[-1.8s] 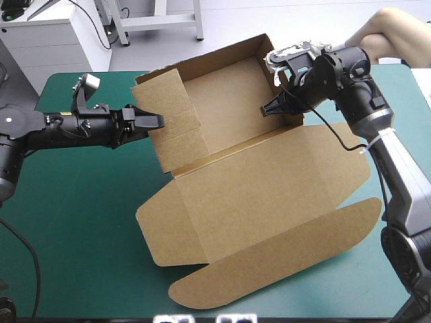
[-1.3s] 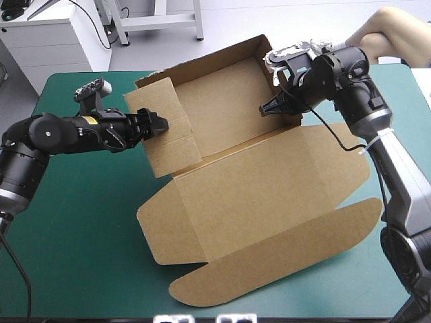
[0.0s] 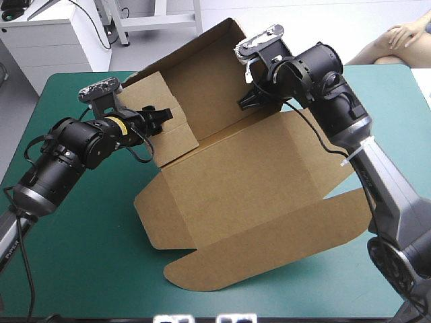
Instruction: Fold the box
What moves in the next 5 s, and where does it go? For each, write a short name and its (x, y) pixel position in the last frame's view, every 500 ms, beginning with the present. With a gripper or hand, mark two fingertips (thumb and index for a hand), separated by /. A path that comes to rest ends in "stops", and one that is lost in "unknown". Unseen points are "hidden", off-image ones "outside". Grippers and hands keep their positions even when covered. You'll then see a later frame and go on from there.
brown cardboard box: (242, 161) (237, 153) (238, 151) (239, 154) (241, 159) (240, 161) (230, 156) (233, 159) (232, 158) (230, 155) (227, 152)
left gripper: (168, 122)/(162, 128) (164, 113)/(158, 119) (164, 112)/(158, 118) (163, 115)/(157, 121) (162, 122)/(156, 128) (164, 129)/(157, 134) (163, 126)/(156, 132) (168, 134)/(161, 140) (165, 132)/(159, 137) (160, 126)/(154, 130) (155, 119)/(149, 124)
hand on the left: outside (386, 60)/(379, 65) (368, 58)/(358, 63) (363, 48)/(355, 55) (364, 22)/(357, 29) (372, 18)/(366, 22) (372, 20)/(365, 24) outside outside outside outside
hand on the right: (388, 29)/(389, 42) outside (357, 39)/(358, 46) (357, 20)/(354, 28) (364, 1)/(357, 9) outside (366, 14)/(363, 22) (360, 46)/(356, 53) (357, 50)/(354, 57) (357, 41)/(353, 48) (357, 31)/(352, 39)

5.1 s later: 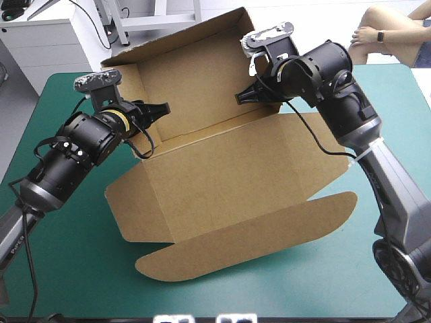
brown cardboard box: (226, 151) (230, 203) (227, 215) (224, 219) (221, 223) (221, 222) (221, 222) (221, 221) (222, 222) (234, 223) (278, 184)
left gripper: (154, 118)/(147, 122) (177, 139)/(166, 140) (183, 147)/(169, 148) (186, 153)/(168, 153) (187, 156)/(167, 156) (168, 129)/(162, 134) (148, 102)/(156, 112) (109, 157)/(126, 179) (95, 217)/(108, 255) (100, 234)/(112, 271) (101, 229)/(113, 268)
right gripper: (259, 92)/(265, 91) (277, 142)/(283, 141) (276, 153)/(287, 153) (272, 158)/(289, 158) (269, 162)/(292, 161) (269, 158)/(300, 158) (270, 155)/(307, 154) (268, 167)/(305, 166) (266, 174)/(294, 174) (280, 171)/(287, 170) (317, 124)/(325, 124)
hand on the right: (357, 29)/(352, 37) (373, 57)/(370, 63) (379, 61)/(378, 66) (384, 61)/(384, 66) (388, 60)/(390, 65) outside outside outside outside outside outside

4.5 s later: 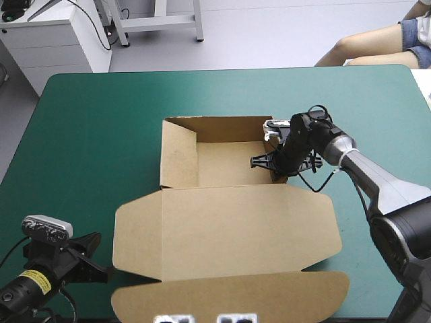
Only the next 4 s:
brown cardboard box: (229, 227) (275, 185) (303, 185) (331, 186) (352, 187) stops
right gripper: (276, 176)/(283, 176) (314, 124)/(321, 123) (347, 133)/(361, 135) (379, 143)/(401, 147) (397, 150)/(425, 156) (369, 149)/(401, 153) (342, 151)/(379, 154) (337, 199)/(375, 198) (335, 225)/(372, 222)

